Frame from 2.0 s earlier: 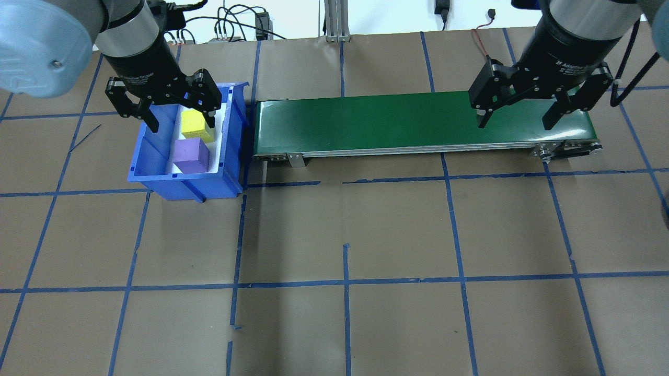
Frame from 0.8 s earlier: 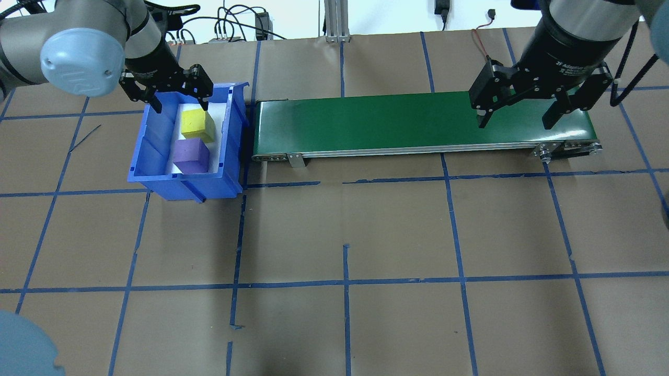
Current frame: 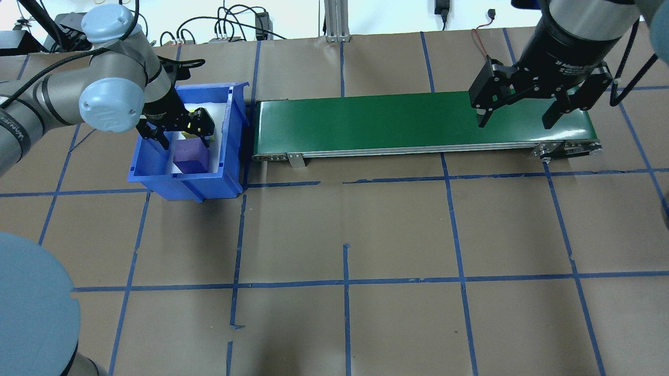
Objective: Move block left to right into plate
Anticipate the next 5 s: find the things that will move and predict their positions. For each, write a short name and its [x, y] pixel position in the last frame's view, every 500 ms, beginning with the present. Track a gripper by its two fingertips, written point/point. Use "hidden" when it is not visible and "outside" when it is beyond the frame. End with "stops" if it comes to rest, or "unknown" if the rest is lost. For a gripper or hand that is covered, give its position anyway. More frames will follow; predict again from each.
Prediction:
purple block: [190, 156] [190, 156] [192, 150] [169, 103] [211, 92] [255, 108] [268, 116] [282, 116] [295, 115] [308, 114] [323, 114]
robot's left gripper: [169, 147]/[206, 145] [181, 161]/[205, 160] [187, 158]/[200, 158] [163, 111]/[178, 110] [203, 95]/[218, 94] [253, 115]/[267, 113] [250, 121]/[288, 116] [233, 96]/[273, 93] [175, 80]/[215, 77] [168, 100]/[205, 96] [179, 119]/[214, 116]

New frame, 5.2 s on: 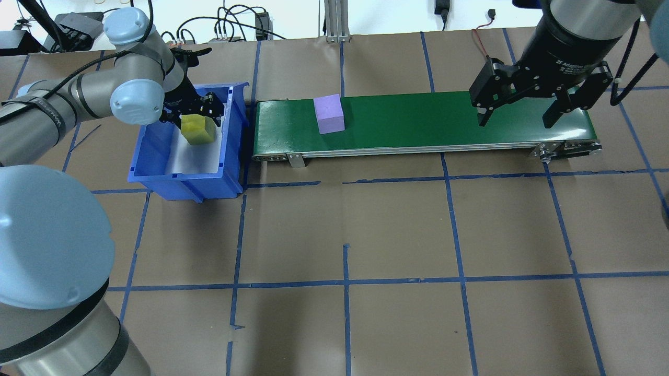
purple block: [329, 114] [343, 113] [357, 112] [372, 112] [385, 111] [399, 110] [414, 110] [428, 109] [442, 109] [455, 108] [470, 108]
yellow block: [198, 125] [189, 109] [199, 81] [245, 93] [269, 109] [287, 120] [301, 118] [315, 117] [328, 116] [342, 116] [356, 115]
robot's left gripper: [191, 128]/[213, 126] [190, 115]/[203, 114] [188, 76]/[204, 75] [242, 92]/[257, 90] [273, 116]/[291, 114] [268, 119]/[304, 113] [234, 91]/[277, 86] [175, 106]/[226, 98] [156, 125]/[211, 116] [151, 125]/[206, 115] [151, 121]/[205, 110]
robot's right gripper: [482, 121]/[543, 123] [482, 121]/[543, 123] [482, 120]/[543, 122] [513, 99]/[574, 106] [566, 67]/[620, 77] [571, 52]/[617, 63] [570, 66]/[610, 76] [546, 80]/[578, 86] [531, 80]/[559, 85] [526, 83]/[552, 88] [519, 86]/[544, 91]

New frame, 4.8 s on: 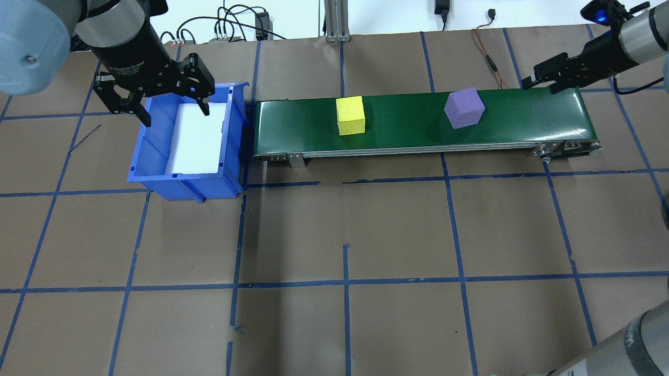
purple block: [464, 108] [478, 108] [492, 107] [506, 106] [520, 106] [535, 104] [587, 102] [662, 114] hidden hidden hidden
yellow block: [350, 115] [364, 114] [379, 114] [392, 113] [405, 112] [420, 112] [433, 111] [448, 111] [462, 110] [476, 109] [490, 108]
robot's right gripper: [523, 86]/[549, 90] [514, 86]/[538, 91] [506, 87]/[531, 92] [507, 99]/[533, 102] [508, 105]/[535, 107] [525, 117]/[533, 117] [572, 106]/[580, 105] outside outside outside outside

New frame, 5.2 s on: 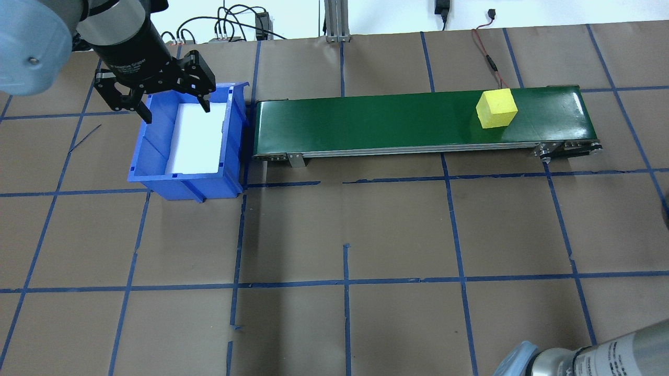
yellow block: [497, 108] [510, 107] [525, 107] [540, 106] [562, 105] [614, 118] [665, 136] hidden hidden hidden hidden
robot's right gripper: outside [594, 103]/[630, 109] [538, 87]/[571, 94] [524, 94]/[549, 99] [547, 114]/[562, 115] [595, 116]/[611, 115] outside outside outside outside outside

